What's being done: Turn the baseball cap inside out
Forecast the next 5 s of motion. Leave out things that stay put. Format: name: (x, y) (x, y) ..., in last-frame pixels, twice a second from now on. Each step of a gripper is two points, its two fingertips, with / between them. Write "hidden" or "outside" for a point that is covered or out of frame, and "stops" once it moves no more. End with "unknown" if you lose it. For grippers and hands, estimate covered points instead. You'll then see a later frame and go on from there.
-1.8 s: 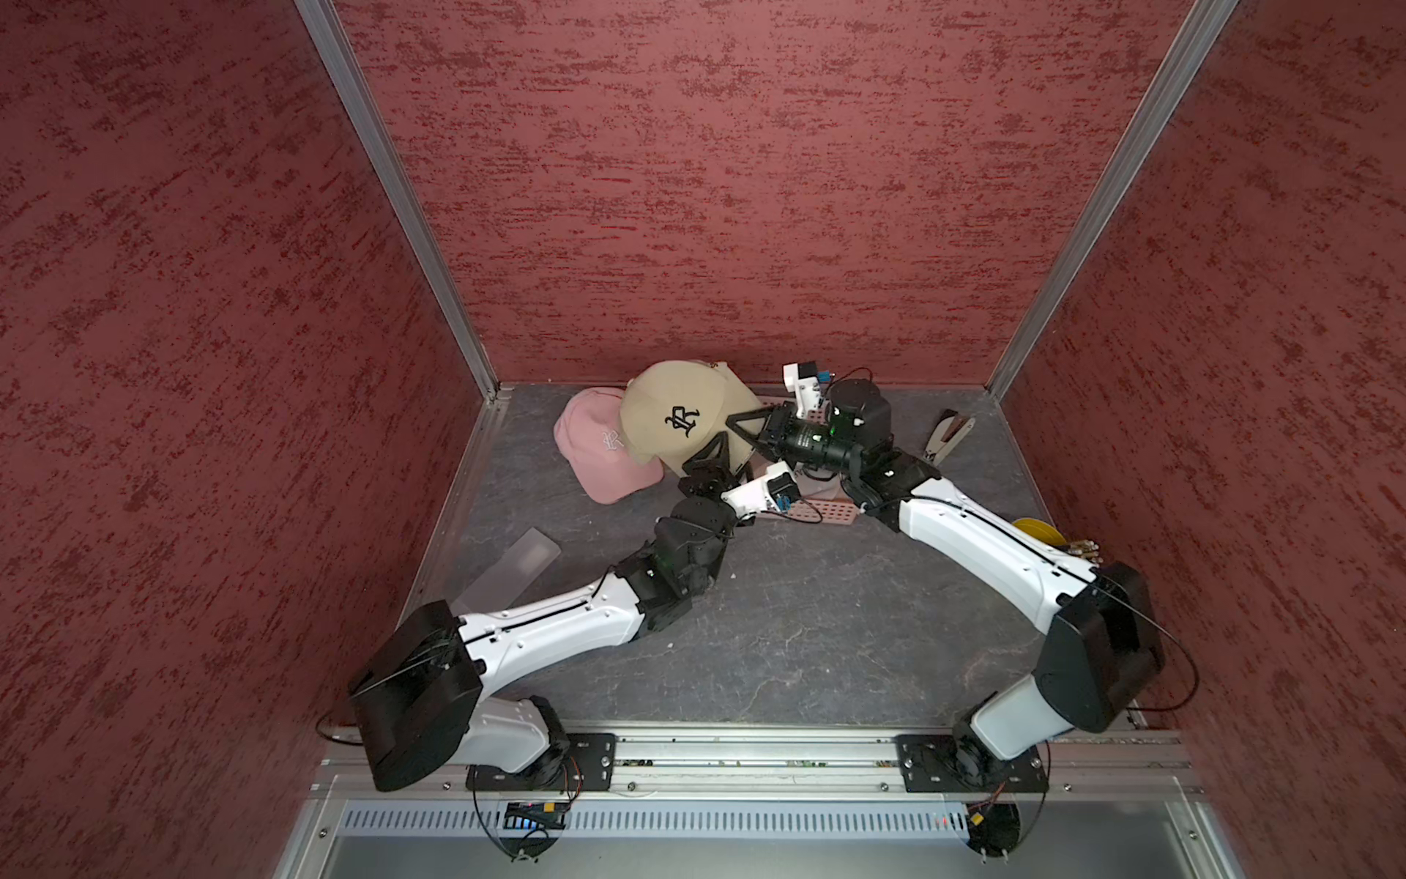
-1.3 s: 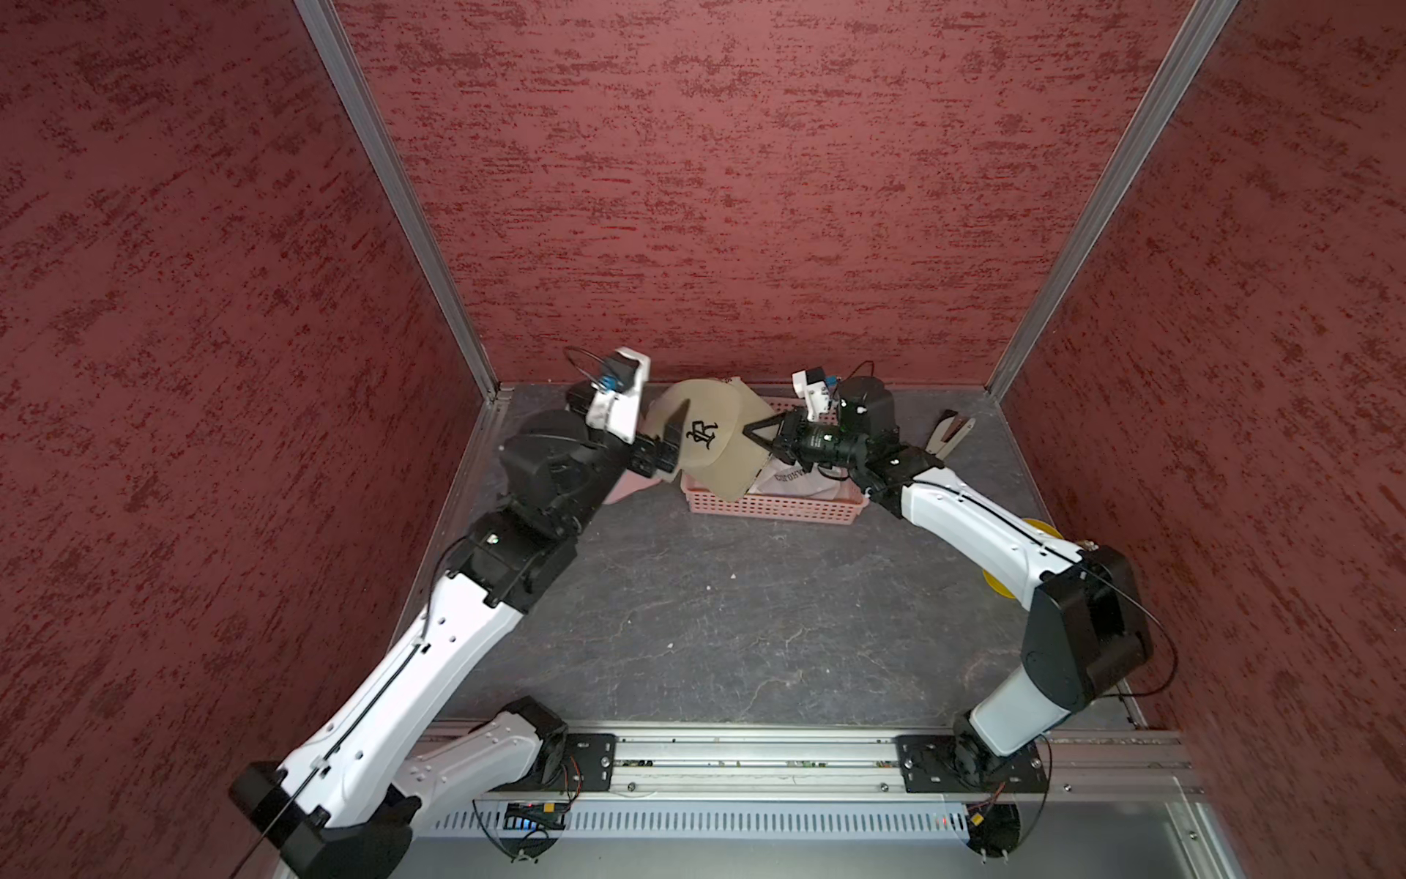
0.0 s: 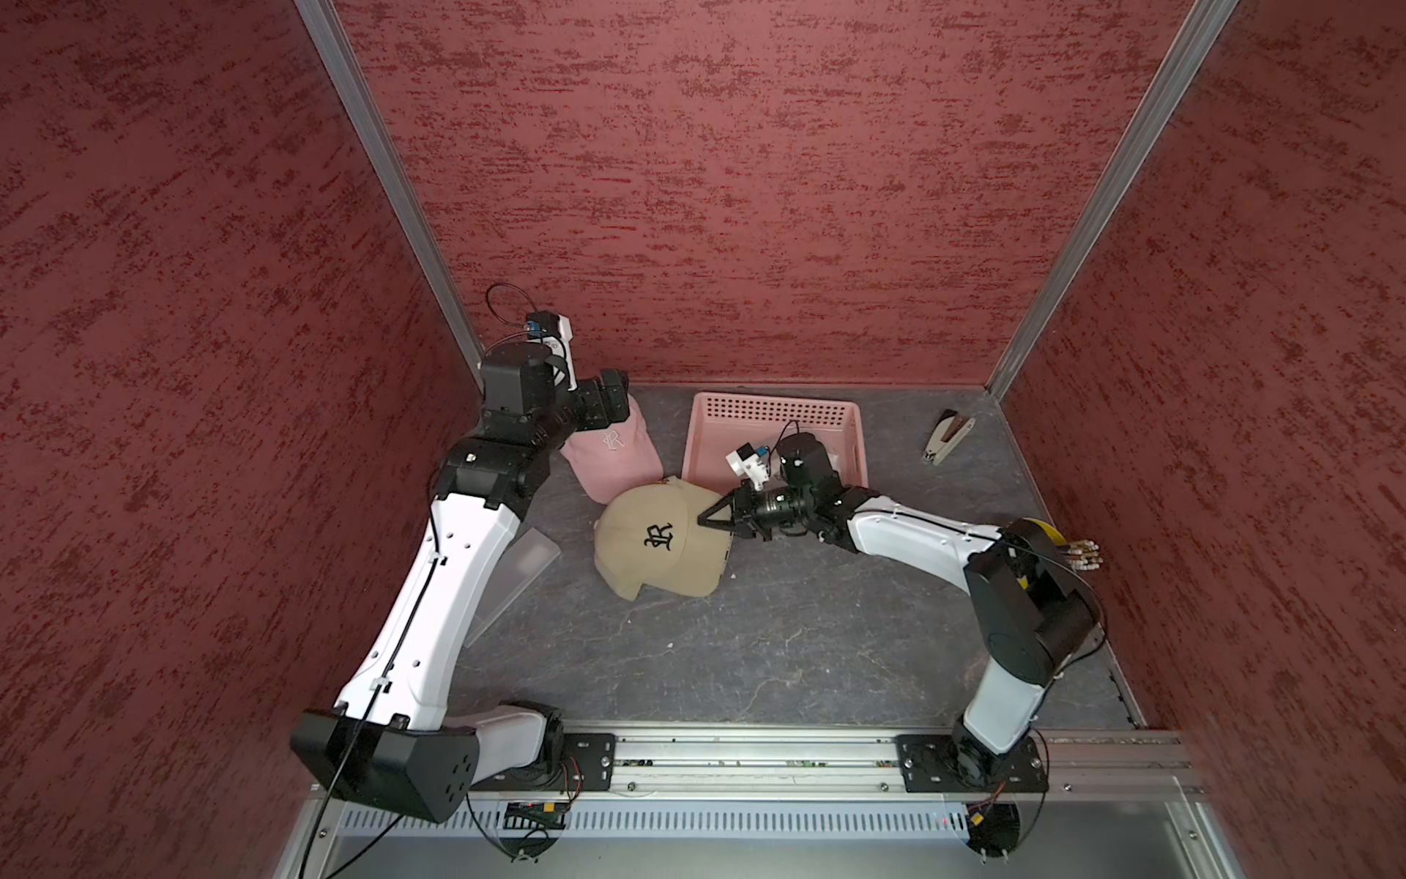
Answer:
tan baseball cap with black logo: (661, 538) (683, 560) (702, 567) stops
white baseball cap with lettering: (791, 466) (791, 466) (791, 466) (791, 466) (791, 466) (791, 466) (789, 465) (779, 463) (774, 454) (777, 425) (767, 448)
robot's left gripper: (568, 383)/(624, 376) (569, 378)/(625, 371) (567, 377)/(625, 372) (590, 375)/(648, 377) (604, 392)/(662, 397) (613, 396)/(670, 402) (620, 403)/(676, 409) (620, 402)/(676, 409) (617, 395)/(674, 402) (635, 388)/(690, 401) (675, 406)/(715, 434)
robot's right gripper: (698, 521)/(699, 522) (720, 531)/(726, 537) (758, 551)/(774, 560) (786, 477)/(812, 478) (813, 468)/(843, 467) (813, 441)/(843, 443) (806, 435)/(826, 437) (798, 438)/(816, 440) (797, 432)/(798, 433) (802, 390)/(803, 390) (794, 404)/(794, 403)

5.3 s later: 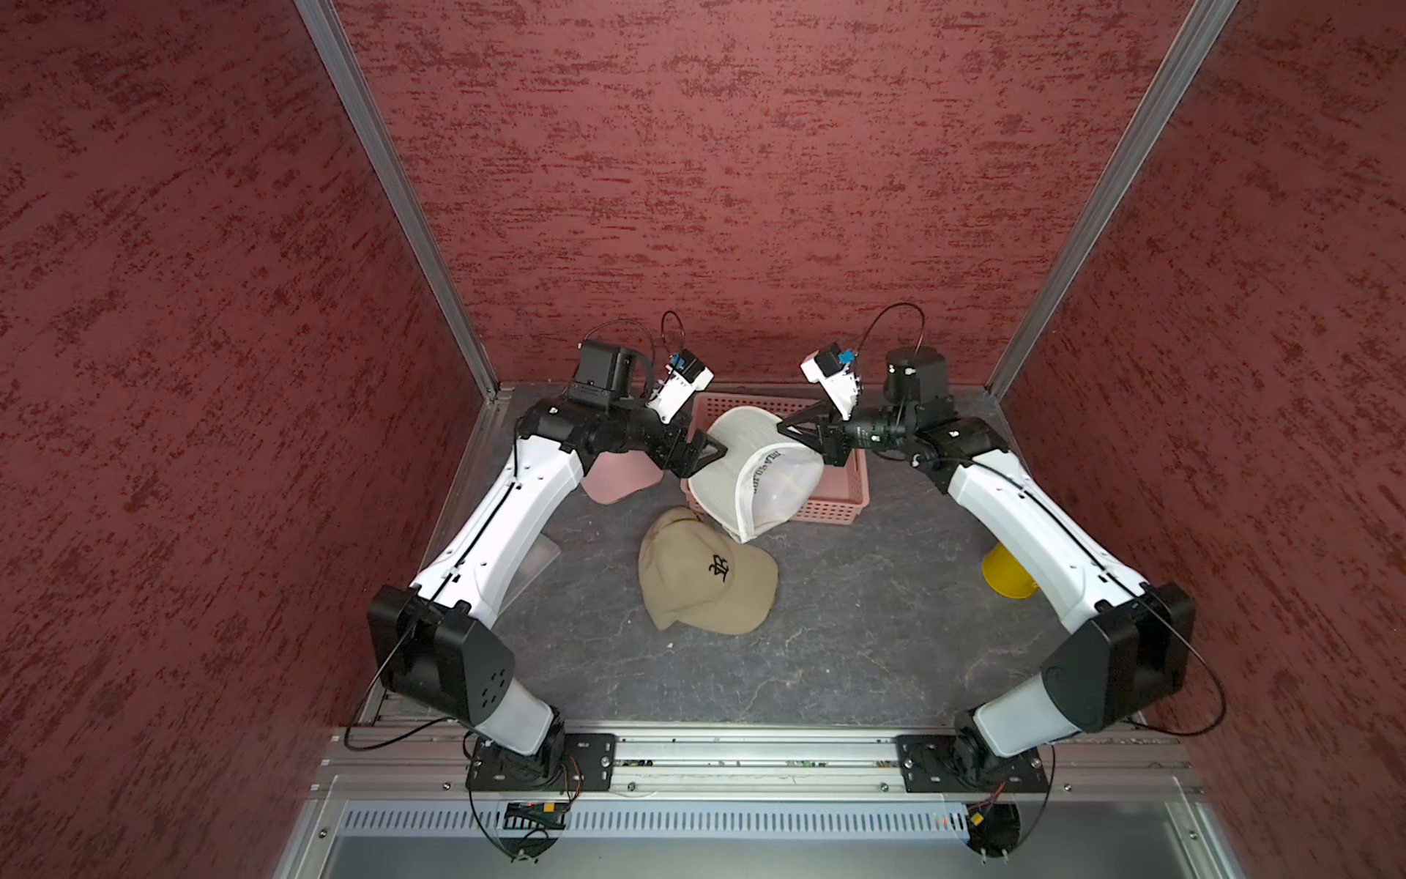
white baseball cap with lettering: (753, 470) (743, 468) (736, 468) (748, 472) (750, 467) (754, 469) (764, 480) (770, 481) (781, 471) (758, 441) (751, 478)
robot's left gripper: (691, 420)/(724, 452) (713, 448)/(727, 464) (726, 476)/(728, 478) (736, 508)/(736, 511) (743, 493)/(742, 494) (737, 496)/(737, 498) (745, 510)/(744, 512) (735, 491)/(735, 493) (717, 452)/(718, 455) (685, 457)/(687, 460) (703, 485)/(703, 488)
robot's right gripper: (778, 427)/(778, 426) (770, 422)/(770, 421) (768, 434)/(777, 421) (806, 435)/(824, 428) (777, 471)/(795, 449) (772, 512)/(790, 480) (773, 452)/(777, 446) (787, 462)/(804, 454) (799, 449)/(823, 436) (826, 427)/(844, 406) (829, 434)/(843, 411)

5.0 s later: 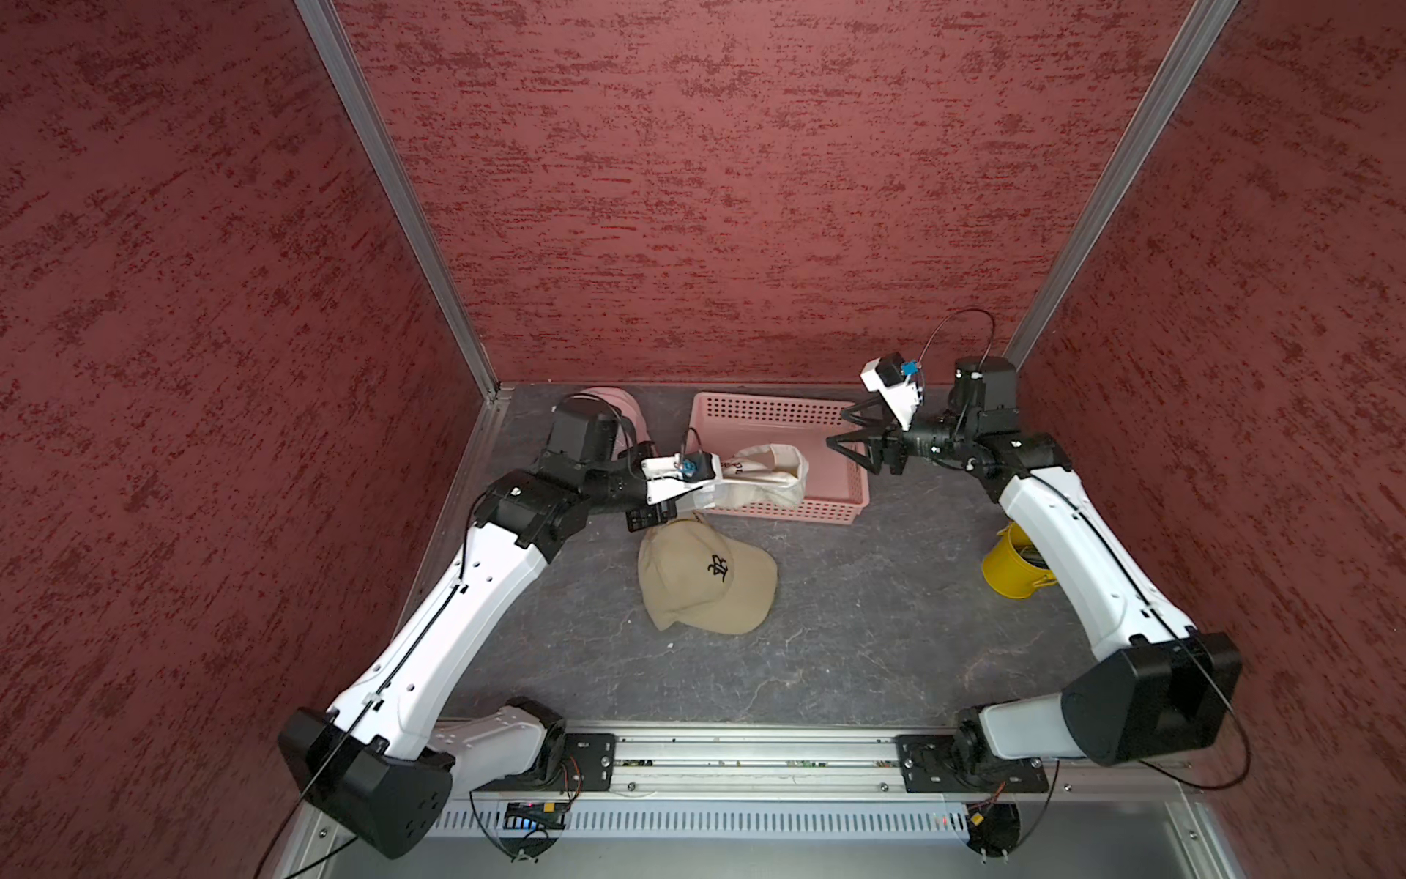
white baseball cap with lettering: (751, 477) (749, 494) (747, 489) (747, 495) (746, 475) (759, 417) (744, 402) (718, 402) (733, 457) (766, 510) (780, 515)
robot's left gripper: (698, 482)/(699, 485) (710, 500)/(709, 503) (701, 490)/(701, 493) (701, 488)/(701, 492) (686, 464)/(687, 468) (694, 432)/(696, 435) (694, 425)/(697, 427) (681, 414)/(683, 417) (675, 452)/(676, 455) (737, 523)/(737, 526) (763, 528)/(761, 530)
robot's right gripper: (828, 440)/(842, 416) (811, 504)/(822, 469) (795, 526)/(798, 482) (777, 534)/(776, 500) (775, 498)/(775, 496) (799, 402)/(800, 401) (788, 389)/(800, 392) (788, 429)/(804, 417) (808, 471)/(815, 448) (832, 403)/(858, 393) (789, 454)/(815, 437)

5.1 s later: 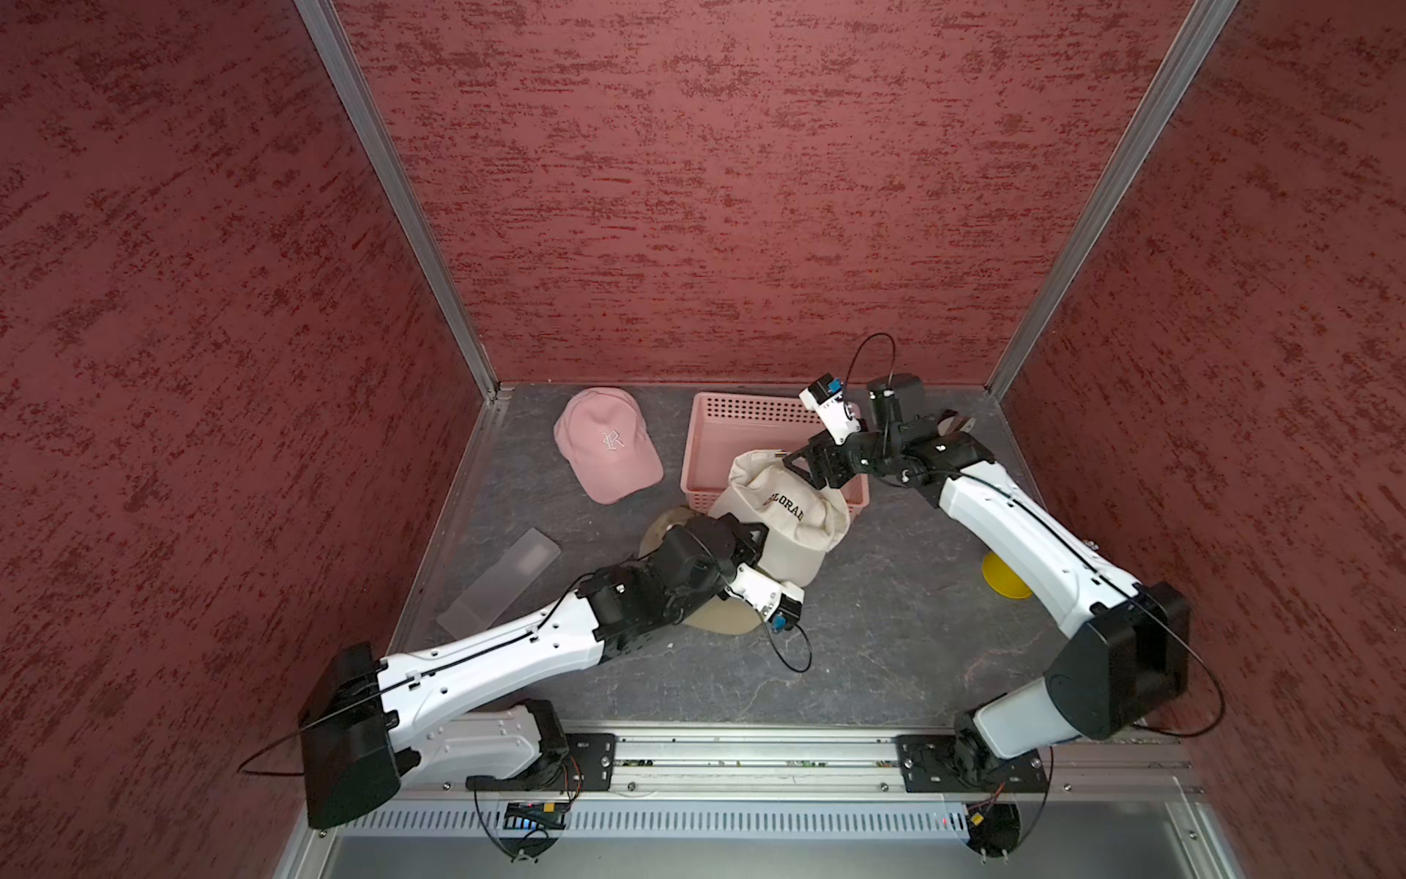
white baseball cap with lettering: (782, 514) (789, 534) (773, 481) (778, 461) (767, 433) (778, 418) (787, 442) (740, 437) (760, 499) (755, 500) (755, 466)
robot's left gripper: (766, 529)/(765, 531) (777, 540)/(775, 542) (744, 468)/(744, 471) (719, 415)/(721, 418) (713, 400)/(716, 402) (708, 406)/(710, 409) (716, 441)/(718, 444) (683, 440)/(685, 443) (704, 470)/(704, 474) (707, 475)/(707, 478) (707, 449)/(707, 453)
robot's right gripper: (785, 462)/(810, 444) (776, 493)/(790, 482) (770, 486)/(772, 485) (760, 496)/(762, 489) (751, 464)/(758, 463) (782, 414)/(796, 420) (838, 348)/(856, 354) (831, 419)/(846, 402) (827, 498)/(828, 455) (808, 534)/(800, 488) (781, 481)/(781, 480)

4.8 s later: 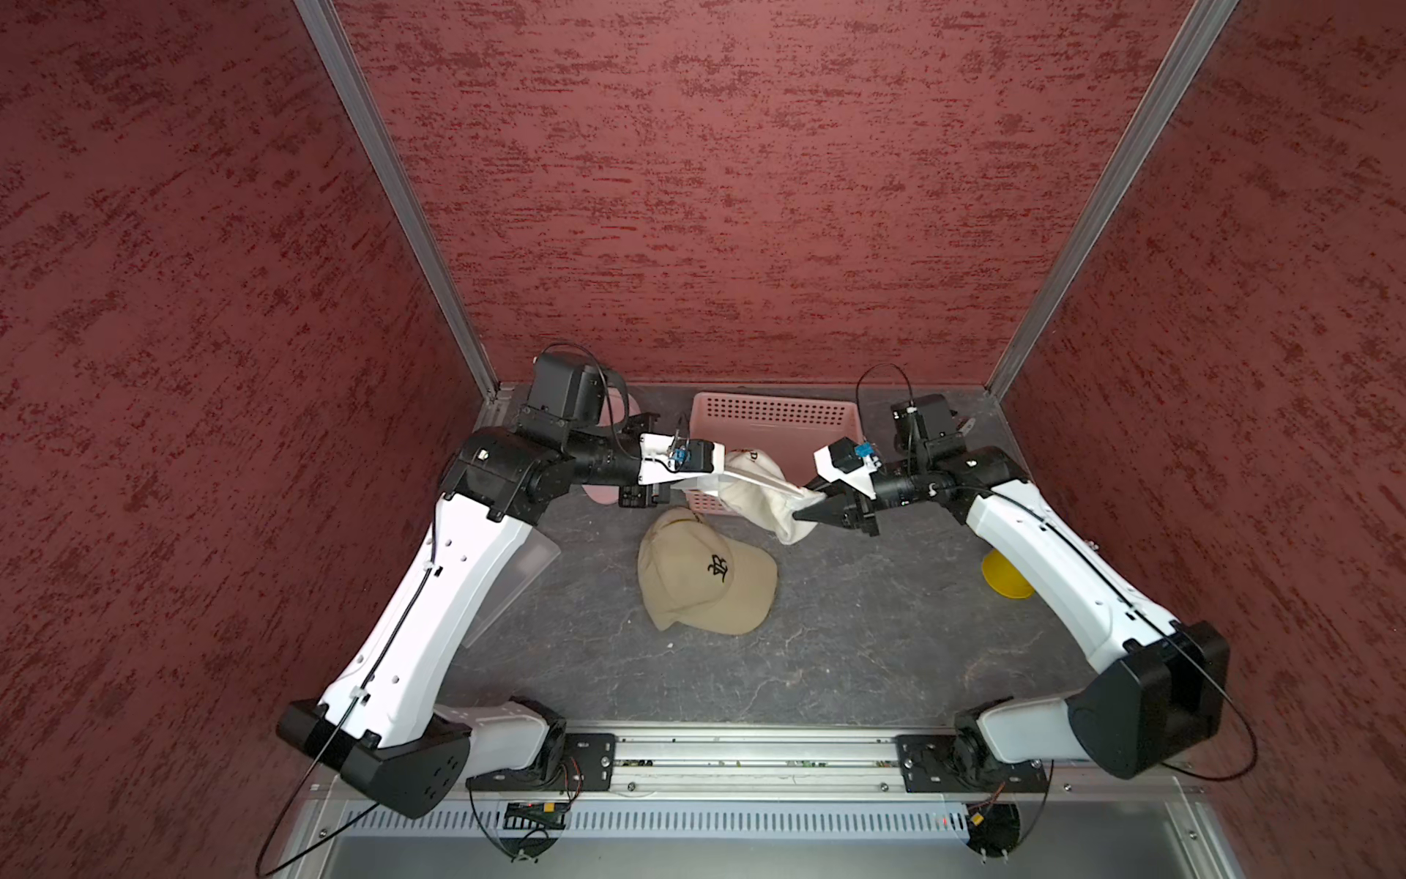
white baseball cap with lettering: (753, 494) (758, 424) (747, 405) (740, 419) (736, 453) (732, 488) (747, 481) (740, 486) (745, 490) (743, 461) (737, 419)
robot's left gripper: (708, 464)/(708, 468) (705, 434)/(706, 437) (716, 423)/(718, 425) (687, 396)/(690, 398) (648, 421)/(649, 424) (674, 469)/(674, 473) (686, 465)/(685, 469) (684, 472)/(683, 476) (690, 475)/(690, 479) (701, 456)/(701, 460) (710, 423)/(712, 426)
robot's right gripper: (793, 516)/(790, 502) (793, 402)/(793, 402) (798, 373)/(801, 373) (772, 396)/(802, 388) (803, 458)/(818, 428) (807, 494)/(810, 455) (821, 531)/(816, 482) (820, 512)/(815, 463) (826, 498)/(819, 446) (793, 451)/(793, 451) (779, 339)/(780, 339)

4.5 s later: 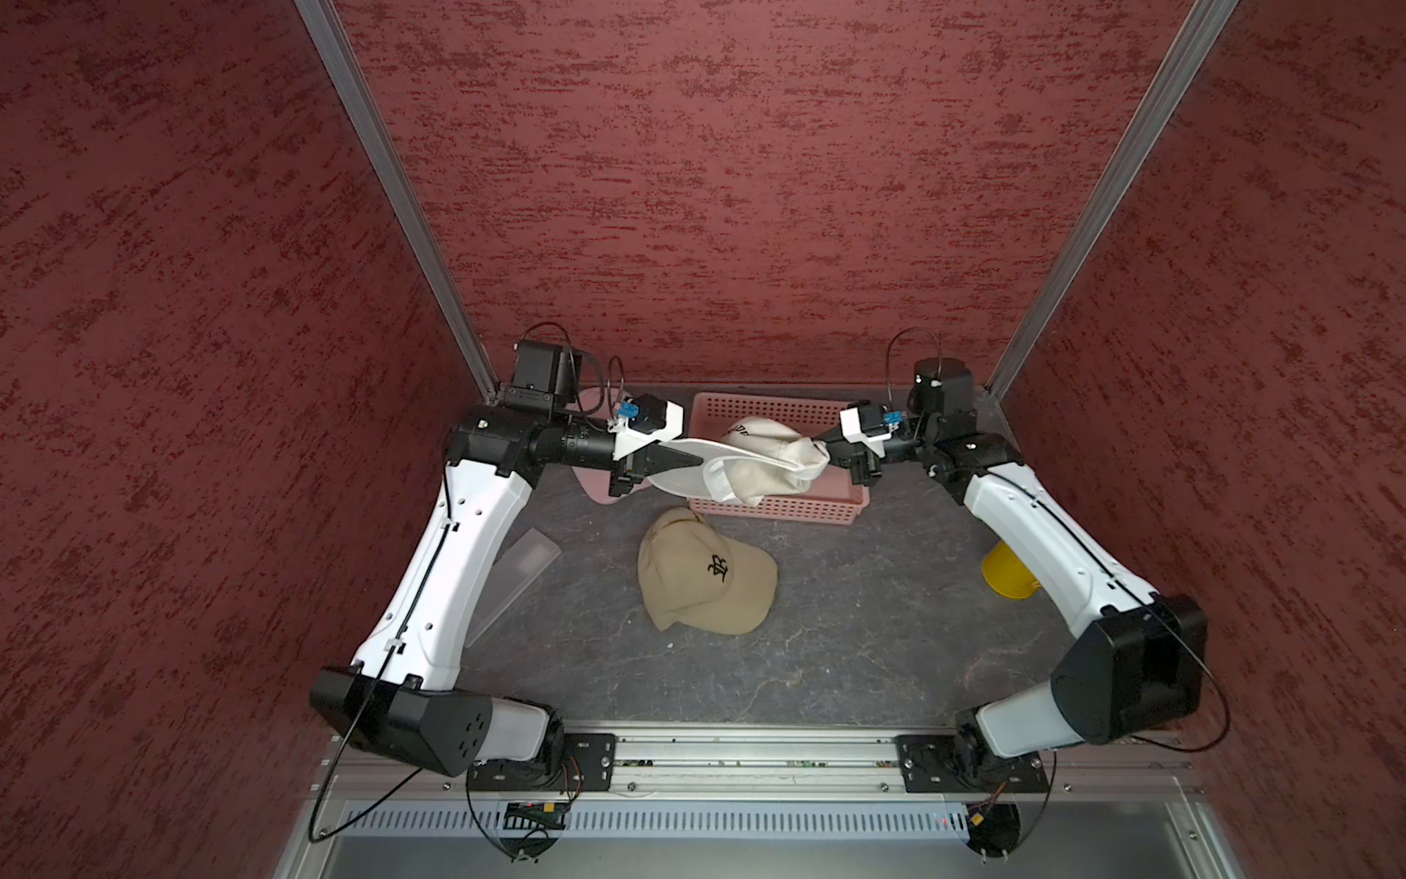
white baseball cap with lettering: (743, 461) (737, 419) (732, 377) (727, 334) (743, 354) (745, 349) (724, 349) (705, 351) (718, 378) (715, 395) (687, 405)
robot's left gripper: (701, 456)/(701, 460) (710, 423)/(712, 426) (691, 371)/(693, 373) (706, 367)/(709, 369) (709, 371)/(712, 373) (731, 387)/(734, 389) (683, 376)/(686, 377) (672, 363)/(675, 364) (689, 388)/(692, 389) (705, 414)/(707, 416) (661, 418)/(662, 421)
robot's right gripper: (793, 451)/(793, 451) (779, 339)/(780, 339) (797, 356)/(798, 357) (756, 359)/(778, 363) (764, 366)/(764, 366) (722, 351)/(725, 351) (705, 365)/(726, 360) (712, 397)/(733, 388) (754, 355)/(765, 352) (733, 333)/(750, 330) (796, 388)/(813, 366)

